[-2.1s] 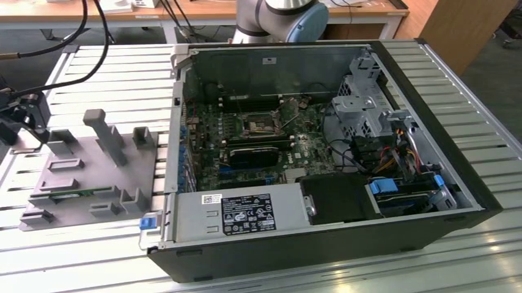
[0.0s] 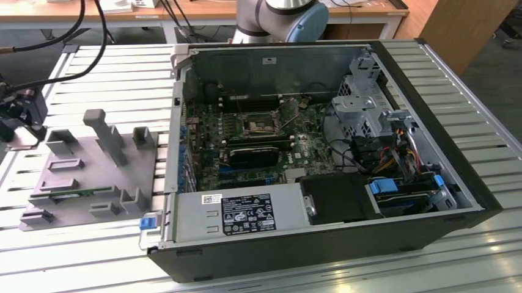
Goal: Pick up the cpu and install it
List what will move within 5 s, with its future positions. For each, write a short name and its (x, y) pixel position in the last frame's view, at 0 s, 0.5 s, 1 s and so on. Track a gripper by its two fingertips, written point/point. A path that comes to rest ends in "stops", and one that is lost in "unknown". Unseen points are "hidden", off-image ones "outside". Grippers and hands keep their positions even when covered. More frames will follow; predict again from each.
square silver CPU: (23, 138) (22, 137) (21, 136) (19, 135) (18, 134) (17, 133) (15, 131) (12, 128) (10, 126) (4, 121) hidden
gripper: (51, 146)/(24, 147) (51, 145)/(24, 147) (50, 144)/(23, 146) (49, 143)/(21, 145) (48, 142)/(20, 144) (47, 141)/(19, 142) (45, 139)/(17, 140) (43, 137)/(15, 139) (41, 135)/(13, 137) (37, 131)/(8, 133) (30, 124)/outside

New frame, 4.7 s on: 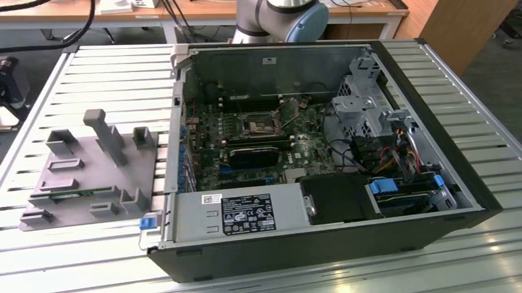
square silver CPU: (2, 119) hidden hidden hidden hidden hidden hidden (0, 68) (3, 68) (9, 68) (14, 68)
gripper: (35, 128)/(5, 130) (27, 120)/outside (18, 111)/outside (9, 102)/outside outside outside (1, 84)/outside (15, 83)/outside (26, 82)/outside (38, 82)/(3, 83) (48, 81)/(13, 82)

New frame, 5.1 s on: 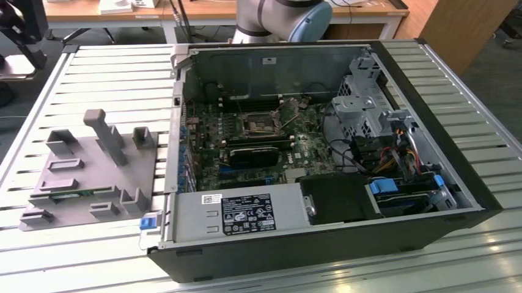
square silver CPU: (16, 68) (25, 67) (35, 66) (45, 66) (55, 66) (65, 65) (75, 65) (84, 64) (93, 64) (103, 64) (113, 64)
gripper: (50, 81)/(15, 82) (59, 80)/(25, 82) (68, 80)/(33, 81) (76, 79)/(42, 80) (84, 79)/(51, 80) (93, 78)/(60, 79) (102, 78)/(69, 79) (111, 77)/(78, 78) (119, 77)/(87, 78) (128, 76)/(96, 77) (137, 76)/(105, 76)

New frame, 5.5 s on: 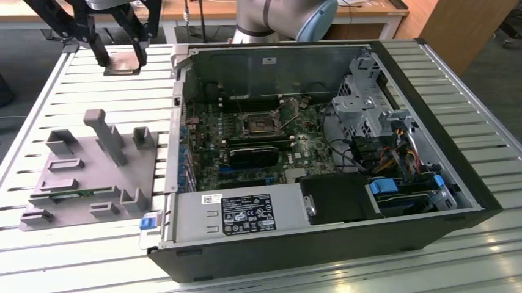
square silver CPU: (122, 63) (129, 63) (135, 62) (141, 59) (147, 57) (153, 54) (160, 52) (168, 50) (179, 49) (194, 48) (210, 48)
gripper: (146, 75)/(114, 76) (153, 75)/(121, 75) (158, 73)/(127, 74) (163, 70)/(132, 71) (168, 67)/(137, 68) (172, 65)/(142, 66) (177, 63)/(148, 64) (184, 61)/(155, 62) (196, 58)/(168, 59) (211, 58)/(183, 58) (225, 57)/(198, 57)

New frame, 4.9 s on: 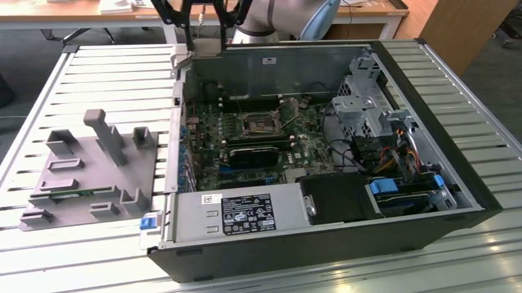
square silver CPU: (207, 48) (223, 46) (233, 44) (242, 44) (250, 43) (254, 43) (258, 43) (261, 43) stops
gripper: (222, 57)/(195, 58) (234, 55)/(208, 56) (246, 53)/(220, 53) (255, 52)/(229, 52) (262, 51)/(237, 51) (270, 51)/(245, 51) (273, 51)/(248, 51) stops

